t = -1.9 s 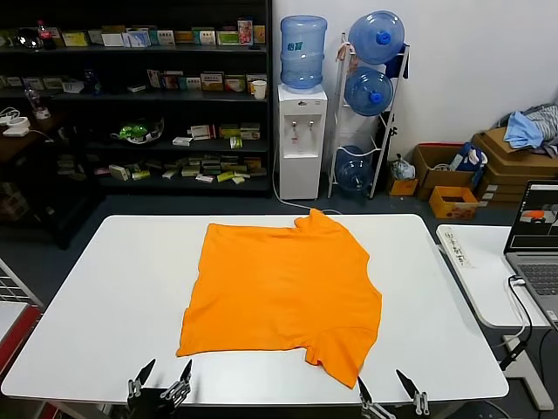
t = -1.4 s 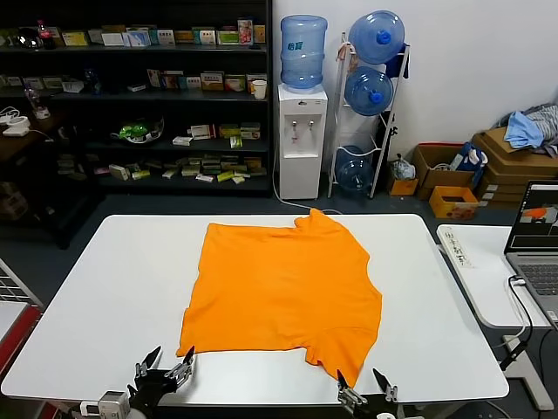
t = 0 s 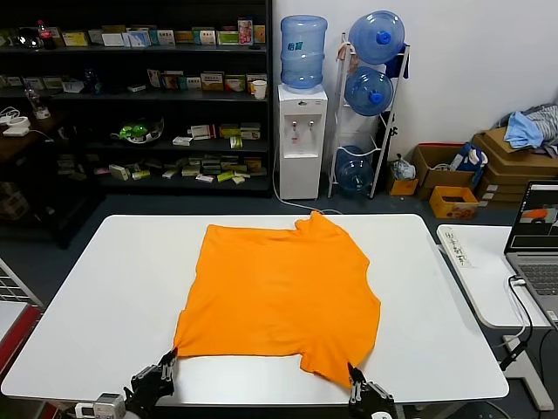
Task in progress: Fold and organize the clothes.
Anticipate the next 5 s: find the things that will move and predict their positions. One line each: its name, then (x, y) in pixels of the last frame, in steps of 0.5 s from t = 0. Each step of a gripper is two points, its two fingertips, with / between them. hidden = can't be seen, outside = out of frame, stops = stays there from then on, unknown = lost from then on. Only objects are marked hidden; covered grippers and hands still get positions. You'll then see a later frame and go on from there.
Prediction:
orange T-shirt: (282, 295) (286, 308) (285, 293) (283, 281) (283, 281) (283, 281) (283, 281) (282, 283) (281, 289) (278, 308) (278, 319)
left gripper: (175, 348)/(177, 349) (175, 361)/(178, 361) (184, 313)/(186, 314) (182, 281)/(190, 282) (172, 292)/(194, 292) (169, 312)/(198, 313) (172, 311)/(198, 313) (179, 316)/(192, 317) (183, 326)/(185, 326) (171, 344)/(176, 345) (160, 323)/(175, 324)
right gripper: (348, 363)/(350, 365) (356, 379)/(358, 381) (352, 321)/(355, 323) (345, 281)/(354, 282) (343, 289)/(367, 287) (353, 319)/(385, 315) (355, 328)/(385, 325) (366, 329)/(381, 328) (377, 336)/(380, 337) (384, 351)/(391, 351) (378, 328)/(400, 325)

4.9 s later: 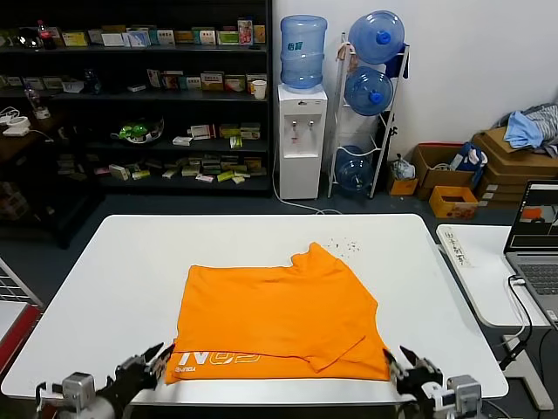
orange T-shirt: (278, 319) (278, 319) (278, 319) (278, 319) (278, 319) (278, 318) (278, 320) (279, 332) (279, 338) stops
left gripper: (163, 343)/(174, 344) (158, 273)/(182, 274) (166, 257)/(192, 256) (179, 262)/(198, 261) (191, 264)/(200, 265) (195, 262)/(197, 262) (190, 267)/(192, 268) (186, 284)/(187, 285) (172, 313)/(189, 316) (173, 323)/(189, 325) (177, 329)/(188, 329)
right gripper: (384, 349)/(400, 346) (348, 266)/(375, 264) (315, 239)/(334, 241) (305, 243)/(316, 244) (308, 246)/(314, 244) (315, 242)/(318, 243) (327, 250)/(330, 251) (350, 290)/(353, 291) (356, 305)/(376, 303) (359, 309)/(387, 307) (363, 311)/(395, 310)

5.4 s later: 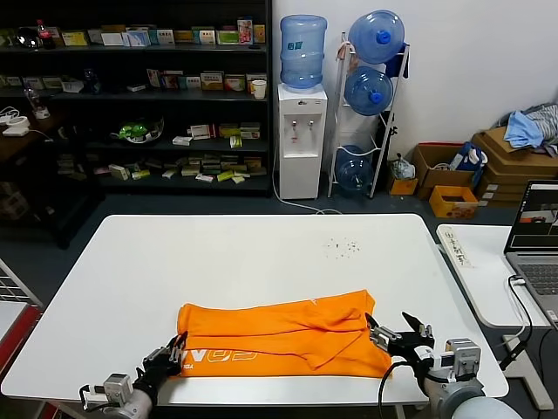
orange T-shirt: (282, 339) (263, 335) (205, 330) (155, 327) (171, 327) (188, 327) stops
left gripper: (180, 334)/(187, 332) (164, 313)/(167, 314) (113, 304)/(116, 305) (77, 298)/(81, 299) (137, 297)/(140, 298) (197, 295)/(200, 296) (191, 297)/(208, 296) (145, 308)/(174, 306) (119, 317)/(150, 314) (125, 316)/(153, 313) (141, 317)/(154, 317)

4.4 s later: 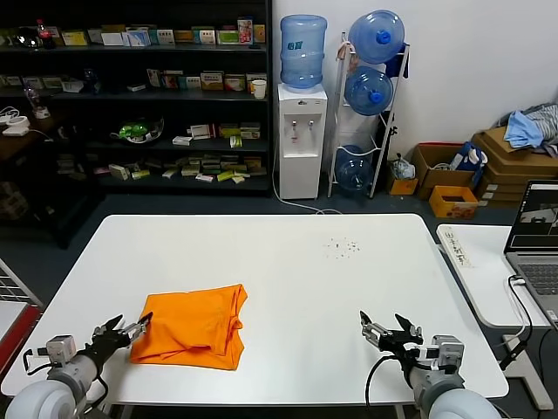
orange T-shirt: (190, 328) (190, 328) (191, 327) (167, 316) (103, 305) (159, 308) (215, 311) (257, 313) (269, 316) stops
left gripper: (122, 315)/(153, 312) (139, 319)/(154, 319) (149, 312)/(152, 312) (132, 285)/(134, 285) (72, 268)/(76, 268) (163, 276)/(166, 276) (254, 285)/(257, 285) (303, 289)/(306, 289) (243, 268)/(256, 266) (154, 301)/(187, 299) (138, 308)/(173, 308)
right gripper: (360, 311)/(395, 313) (361, 311)/(397, 314) (363, 311)/(398, 314) (363, 307)/(398, 311) (360, 305)/(395, 308) (368, 311)/(403, 315) (377, 317)/(411, 322) (378, 317)/(413, 324) (385, 292)/(421, 292) (398, 298)/(435, 293) (398, 302)/(436, 296)

